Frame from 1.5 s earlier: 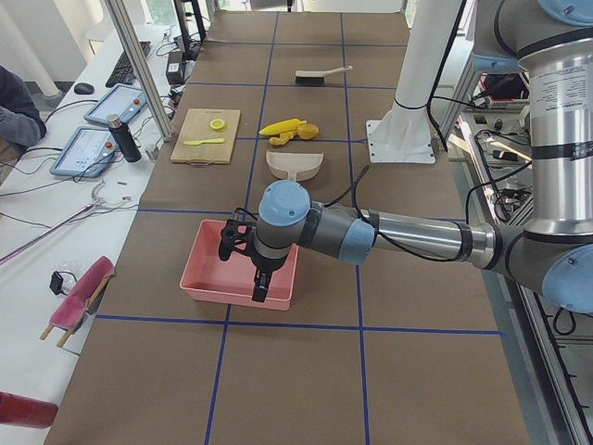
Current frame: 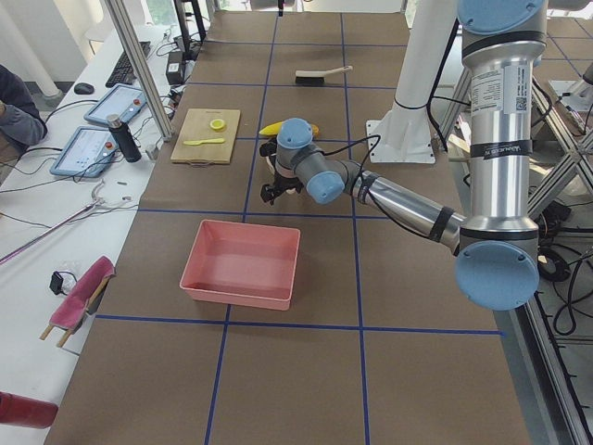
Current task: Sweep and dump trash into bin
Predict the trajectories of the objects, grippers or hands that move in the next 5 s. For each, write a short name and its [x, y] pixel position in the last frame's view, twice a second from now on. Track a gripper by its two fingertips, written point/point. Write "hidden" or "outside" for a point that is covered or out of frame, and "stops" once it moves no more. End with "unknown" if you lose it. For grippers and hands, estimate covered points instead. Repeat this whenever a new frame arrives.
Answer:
beige hand brush with black bristles: [320, 76] [320, 76] [320, 76] [320, 76] [320, 76] [320, 76] [320, 76] [313, 75] [303, 74] [292, 73] [290, 80]
robot's left gripper: [271, 202]/[296, 192] [269, 190]/[294, 184] [267, 193]/[292, 192] [270, 190]/[295, 191] [270, 197]/[295, 197] [275, 189]/[299, 188] [280, 187]/[303, 186] stops
robot's right gripper: [280, 14]/[281, 8] [285, 31]/[287, 25] [305, 53]/[307, 46] [324, 70]/[325, 61] [334, 75]/[333, 66] [337, 78]/[336, 69] [335, 77]/[335, 70] [335, 77]/[335, 73] [330, 71]/[330, 69] [311, 71]/[311, 68] [305, 81]/[304, 78]

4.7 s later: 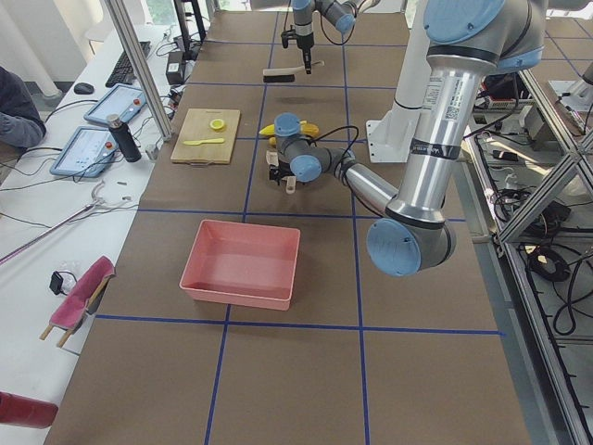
beige hand brush with black bristles: [289, 72] [290, 84] [293, 97] [298, 110] [297, 116] [296, 121] [296, 126] [297, 130] stops
yellow corn cob: [282, 127] [282, 127] [282, 127] [282, 127] [281, 129] [280, 132] [280, 137] [280, 142] [280, 146] [283, 151] [285, 156]
tan ginger root: [283, 138] [283, 138] [283, 138] [283, 138] [282, 139] [282, 141] [282, 146] [282, 150] [282, 154] [281, 158] [281, 162]
orange-brown potato: [308, 132] [308, 132] [308, 132] [308, 132] [309, 133] [310, 135] [312, 138] [313, 142] stops
robot's right gripper: [306, 73]/[306, 70] [306, 85]/[305, 81] [313, 99]/[313, 95] [317, 110]/[316, 106] [314, 119]/[313, 115] [313, 122]/[312, 118] [312, 125]/[311, 121] [314, 130]/[313, 127] [316, 136]/[316, 133] stops

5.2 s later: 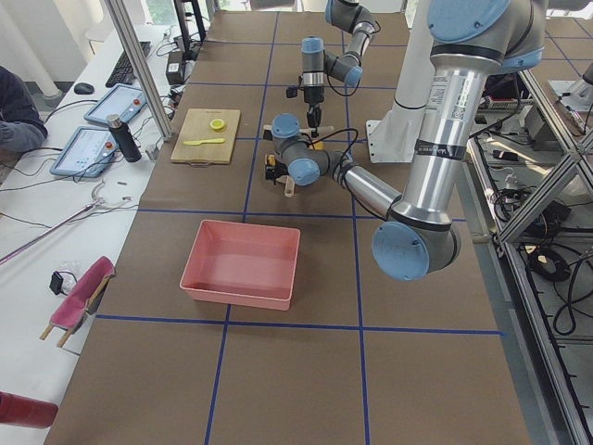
beige hand brush with black bristles: [295, 133] [296, 126] [297, 119] [298, 112] [296, 125] [303, 137] [307, 146] [306, 145] [313, 138] [322, 133] [336, 133]
robot's right gripper: [313, 136]/[314, 135] [312, 121]/[313, 119] [319, 106]/[319, 103] [316, 115]/[315, 111] [314, 124]/[314, 120] [324, 141]/[324, 137] [327, 150]/[327, 147] [322, 147]/[323, 145] [322, 137]/[323, 135] [344, 137]/[346, 133] [359, 138]/[361, 135]

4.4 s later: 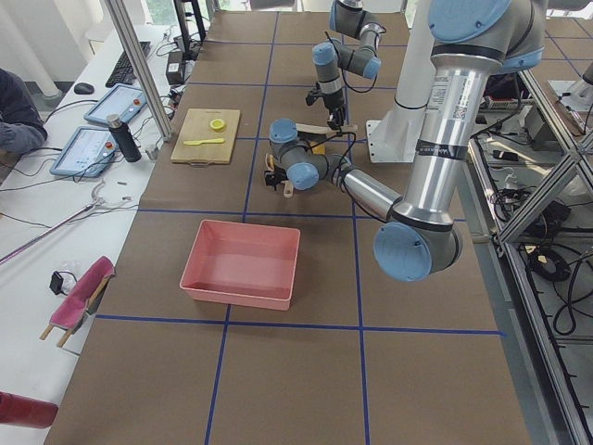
beige hand brush with black bristles: [319, 133] [333, 133] [339, 135] [332, 139] [325, 143] [321, 146] [319, 145] [315, 140] [310, 126] [305, 112] [306, 114]
robot's right gripper: [338, 136]/[340, 133] [358, 138]/[360, 134] [359, 138]/[361, 135] [353, 144]/[356, 141] [344, 149]/[346, 146] [340, 152]/[342, 149] [338, 152]/[339, 151] [334, 141]/[336, 140] [330, 119]/[331, 119] [324, 110]/[326, 109] [325, 111]/[327, 109]

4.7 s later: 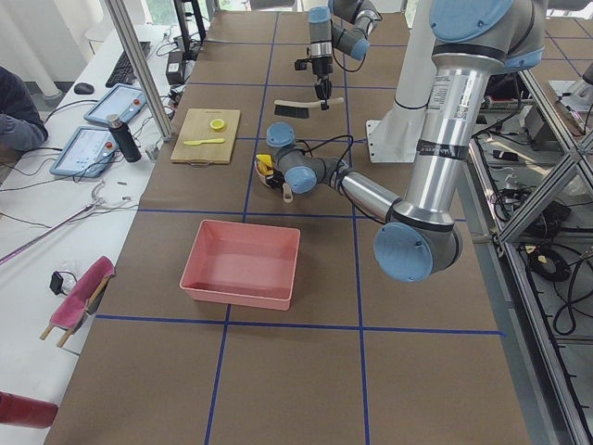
beige hand brush with black bristles: [304, 108] [308, 117] [311, 126] [315, 134] [317, 139] [319, 141] [321, 142] [321, 127] [310, 126] [296, 127] [286, 131]
beige dustpan: [283, 173] [280, 173] [277, 173] [275, 173] [275, 173] [275, 173] [275, 172] [275, 171] [273, 171] stops
yellow corn cob: [278, 161] [275, 162] [273, 162] [271, 162] [271, 162] [271, 161] [271, 160] [271, 160] [268, 160] stops
tan ginger root: [272, 170] [270, 170] [267, 170] [265, 171] [265, 171] [265, 170] [265, 169] [265, 167] [263, 168] stops
robot's right gripper: [323, 109]/[325, 109] [326, 112]/[327, 110] [330, 122]/[331, 119] [332, 136]/[332, 132] [336, 140]/[336, 137] [337, 144]/[337, 141] [338, 142]/[338, 139] [342, 128]/[342, 126] [330, 116]/[329, 112] [313, 123]/[312, 119] [303, 131]/[301, 127]

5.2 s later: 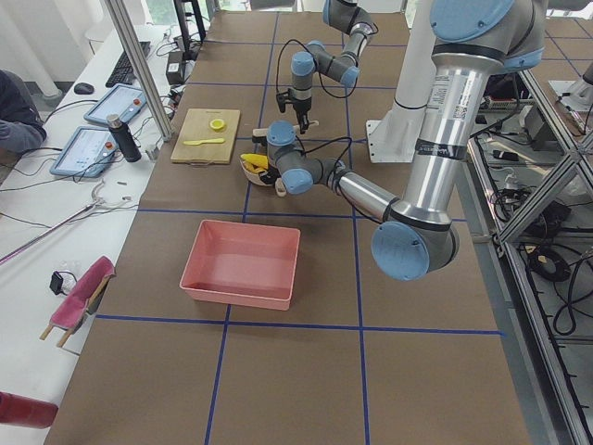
beige hand brush with black bristles: [282, 133] [288, 140] [294, 147] [299, 146] [300, 125] [299, 103] [294, 82] [290, 63] [290, 52] [294, 54] [298, 57]
beige dustpan: [269, 172] [268, 172] [268, 172] [268, 172] [267, 171] [267, 169] [266, 166] [258, 161] [244, 163] [239, 181] [235, 197]
yellow corn cob: [264, 161] [264, 162] [265, 162] [265, 162] [265, 160] [265, 158] [265, 155] [256, 150] [241, 149] [237, 164] [233, 177]
tan ginger root: [258, 169] [258, 168] [257, 168] [257, 167] [256, 166] [256, 164] [255, 161] [247, 156] [232, 156] [226, 173] [221, 188]
robot's left gripper: [278, 185]/[278, 185] [278, 185]/[279, 185] [278, 183]/[279, 183] [278, 182]/[278, 182] [278, 178]/[278, 178] [277, 174]/[278, 174] [277, 171]/[278, 171] [270, 164]/[271, 164] [256, 156]/[256, 156] [249, 168]/[250, 167] [264, 198]/[265, 197]
robot's right gripper: [300, 133]/[298, 129] [300, 145]/[299, 141] [310, 150]/[309, 147] [317, 153]/[316, 150] [326, 133]/[325, 130] [321, 104]/[320, 101] [313, 77]/[313, 74] [310, 65]/[310, 61] [311, 48]/[310, 45] [316, 50]/[316, 47] [315, 57]/[315, 55]

